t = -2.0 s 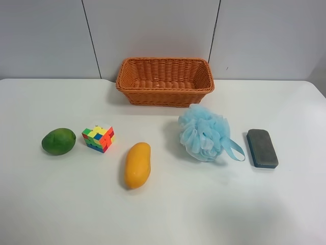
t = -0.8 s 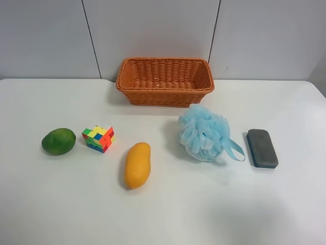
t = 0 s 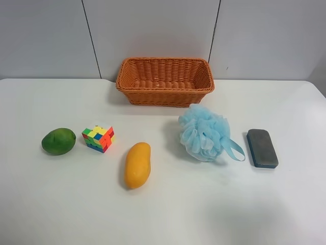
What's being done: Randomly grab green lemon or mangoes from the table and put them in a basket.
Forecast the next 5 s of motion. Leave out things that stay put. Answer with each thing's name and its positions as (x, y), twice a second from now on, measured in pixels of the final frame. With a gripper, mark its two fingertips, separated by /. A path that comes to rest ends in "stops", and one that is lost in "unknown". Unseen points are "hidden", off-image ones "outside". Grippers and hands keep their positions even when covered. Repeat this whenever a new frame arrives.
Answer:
yellow mango: (138, 165) (138, 165) (138, 165) (138, 165) (138, 165) (138, 166) (140, 167) (140, 164) (139, 139) (137, 113) (136, 75)
black robot gripper: outside (32, 113)/(90, 123) (59, 133)/(115, 144) (95, 152)/(145, 157) (113, 162)/(160, 164) (120, 164)/(160, 166) (124, 167)/(158, 169) (127, 167)/(156, 168) (124, 140)/(156, 142) (121, 113)/(156, 116) (122, 74)/(155, 79)

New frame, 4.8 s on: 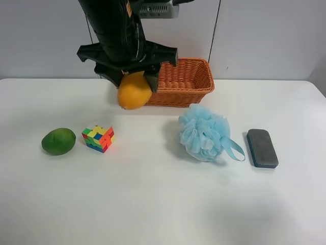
yellow mango: (135, 89) (136, 60) (148, 60) (148, 74) (147, 80) stops
black robot gripper: (119, 88)/(155, 92) (124, 59)/(154, 64) (137, 57)/(161, 61) (138, 71)/(159, 74) (134, 78)/(159, 82) (129, 77)/(159, 81) (115, 60)/(151, 64) (89, 40)/(133, 44) (32, 85)/(83, 96) outside outside

